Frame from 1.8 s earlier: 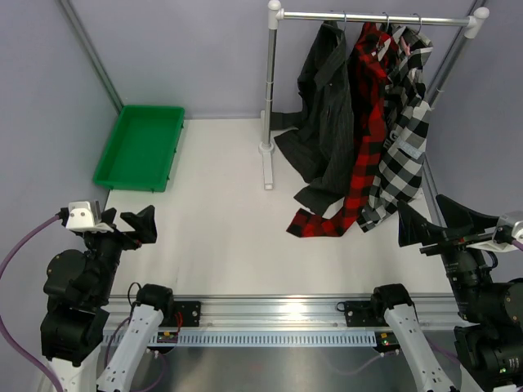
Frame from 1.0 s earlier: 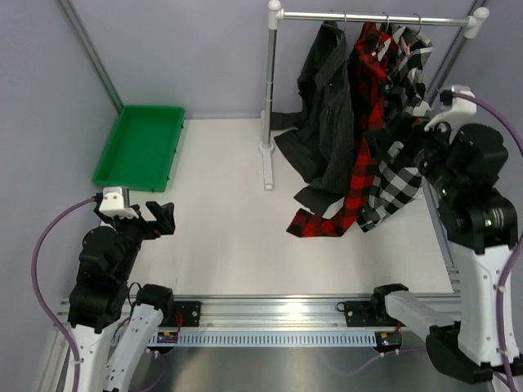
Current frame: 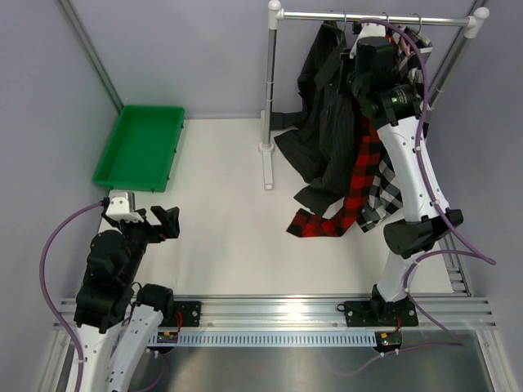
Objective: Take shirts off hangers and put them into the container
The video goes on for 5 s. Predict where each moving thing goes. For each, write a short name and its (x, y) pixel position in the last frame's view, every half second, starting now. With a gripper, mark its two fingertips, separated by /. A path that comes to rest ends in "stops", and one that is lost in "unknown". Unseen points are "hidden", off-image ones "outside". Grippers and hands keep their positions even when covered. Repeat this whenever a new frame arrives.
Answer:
dark pinstriped shirt: (322, 122) (325, 122) (328, 124) (328, 147) (318, 159) (287, 170) (271, 195) (268, 210) stops
grey clothes hanger: (337, 62) (337, 61) (342, 64) (336, 112) (307, 135) (267, 146) (237, 176) (224, 193) (225, 191) (228, 191) (229, 189)
robot's left gripper: (146, 210)/(177, 208) (147, 210)/(177, 208) (147, 210)/(178, 208) (148, 209)/(179, 207) (146, 203)/(177, 201) (139, 189)/(172, 190) (156, 181)/(186, 185) (190, 176)/(210, 178) (214, 175)/(228, 177) (222, 174)/(231, 175) (231, 172)/(231, 172)
robot's right gripper: (341, 78)/(350, 78) (346, 74)/(349, 74) (356, 75)/(359, 75) (352, 134)/(354, 134) (336, 156)/(338, 155) (310, 151)/(311, 150) (262, 188)/(263, 186) (252, 193)/(253, 192) (254, 194)/(255, 193) (258, 196)/(259, 194) (260, 196)/(261, 194)

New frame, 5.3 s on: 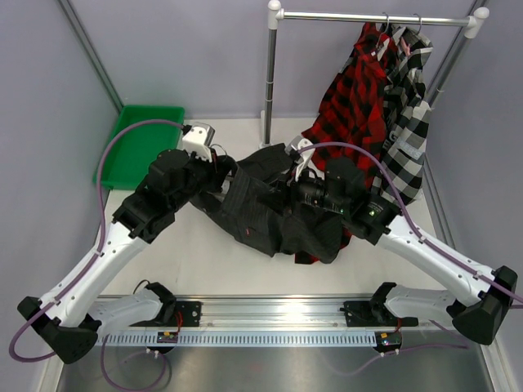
dark pinstriped shirt: (271, 207) (265, 209) (260, 210) (258, 210) (259, 210) (261, 209) (264, 207) (266, 206) (263, 206) (260, 207) (258, 207)
grey clothes hanger: (228, 185) (219, 185) (213, 185) (208, 185) (207, 185) (208, 184) (210, 183) (212, 182) (209, 183) (206, 183) (205, 184)
robot's left gripper: (228, 167)/(228, 167) (216, 167)/(216, 167) (209, 168)/(209, 168) (206, 169)/(206, 169) (206, 168)/(206, 168) (206, 168)/(206, 168) (211, 166)/(211, 166) (213, 164)/(213, 164) (208, 167)/(208, 167) (205, 167)/(205, 167) (203, 168)/(203, 168)
robot's right gripper: (258, 198)/(268, 187) (267, 197)/(289, 178) (234, 214)/(254, 199) (213, 209)/(233, 201) (223, 198)/(223, 198) (248, 186)/(248, 186) (280, 185)/(280, 185) (306, 180)/(306, 180) (282, 182)/(299, 175) (253, 183)/(272, 172) (258, 180)/(261, 178)

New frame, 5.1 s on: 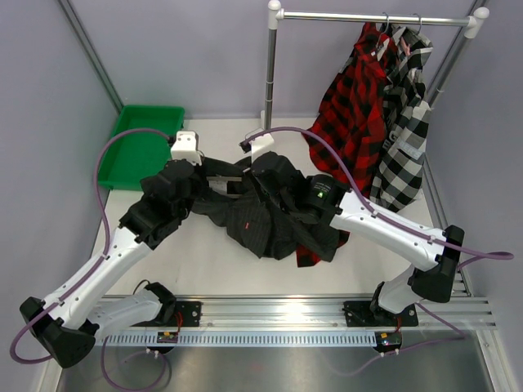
grey clothes hanger: (204, 184) (206, 184) (211, 183) (212, 187) (213, 187) (214, 187) (214, 187) (216, 186) (217, 187) (221, 189) (231, 189)
robot's left gripper: (202, 168)/(202, 168) (204, 167)/(204, 167) (210, 165)/(210, 165) (211, 169)/(211, 169) (213, 171)/(213, 171) (214, 170)/(214, 170) (214, 168)/(214, 168) (219, 168)/(219, 168) (220, 169)/(220, 169) (216, 166)/(228, 170) (198, 167)/(223, 173)
robot's right gripper: (260, 179)/(260, 178) (280, 178)/(280, 178) (298, 175)/(298, 175) (300, 185)/(300, 185) (294, 201)/(294, 201) (289, 209)/(296, 206) (293, 204)/(318, 189) (267, 201)/(286, 183) (257, 198)/(265, 189) (260, 196)/(260, 196) (271, 203)/(271, 203)

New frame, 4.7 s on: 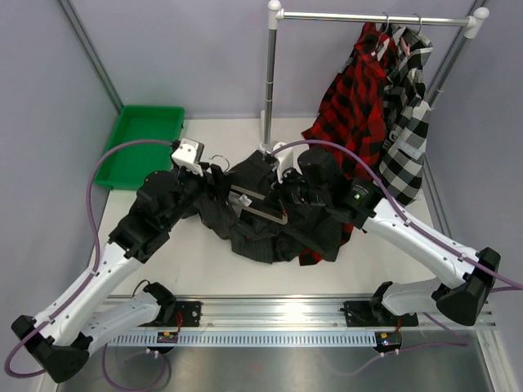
grey clothes hanger: (226, 191) (235, 188) (237, 188) (240, 189) (249, 194) (266, 199) (295, 199) (318, 152) (333, 85) (333, 75) (332, 68)
robot's left gripper: (209, 165)/(234, 173) (201, 175)/(225, 178) (224, 186)/(242, 188) (226, 183)/(226, 183) (219, 179)/(219, 179) (217, 177)/(217, 177) (213, 172)/(213, 172) (209, 179)/(209, 179) (213, 181)/(213, 181) (216, 183)/(216, 183) (219, 185)/(219, 185)
robot's right gripper: (265, 202)/(265, 202) (272, 200)/(272, 200) (273, 201)/(273, 201) (275, 204)/(275, 204) (284, 211)/(284, 210) (301, 221)/(301, 221) (331, 220)/(331, 220) (338, 170)/(339, 170) (344, 107)/(344, 107) (342, 75)/(342, 75) (326, 87)/(342, 87)

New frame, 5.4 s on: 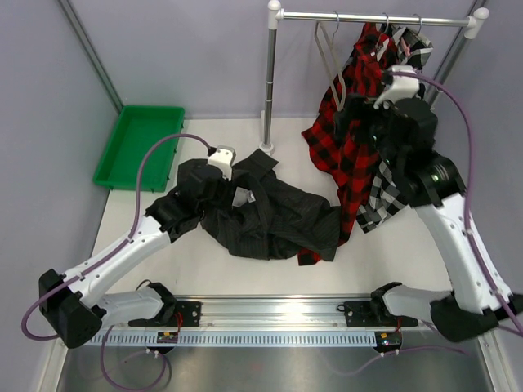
dark pinstriped shirt: (260, 210) (261, 211) (261, 211) (262, 211) (259, 209) (235, 169) (155, 160) (156, 166) (159, 173) stops
robot's left gripper: (231, 191)/(231, 191) (247, 208)/(261, 213) (239, 215)/(266, 221) (245, 226)/(258, 228) (245, 218)/(245, 218) (191, 142)/(191, 142) (124, 108)/(124, 108) (129, 120)/(130, 120) (131, 154)/(153, 148) (126, 135)/(155, 122) (167, 221)/(192, 207)
robot's right gripper: (337, 115)/(371, 115) (345, 175)/(376, 172) (339, 194)/(368, 190) (338, 197)/(367, 192) (339, 199)/(367, 194) (339, 200)/(367, 194) (338, 202)/(365, 195) (333, 205)/(360, 197) (330, 204)/(356, 197) stops

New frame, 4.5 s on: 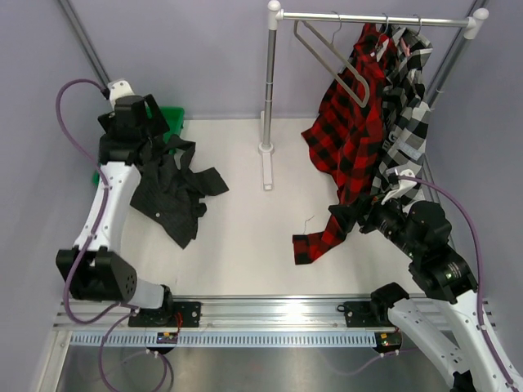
dark pinstriped shirt: (160, 175) (160, 175) (160, 174) (158, 169) (155, 162) stops
robot's left gripper: (126, 135)/(155, 122) (167, 221)/(192, 207) (171, 229)/(193, 215) (179, 218)/(179, 218) (163, 180)/(163, 180) (133, 147)/(133, 147) (139, 153)/(139, 153) (130, 165)/(148, 155) (146, 138)/(173, 126) (189, 189)/(214, 181) (196, 194)/(212, 191)

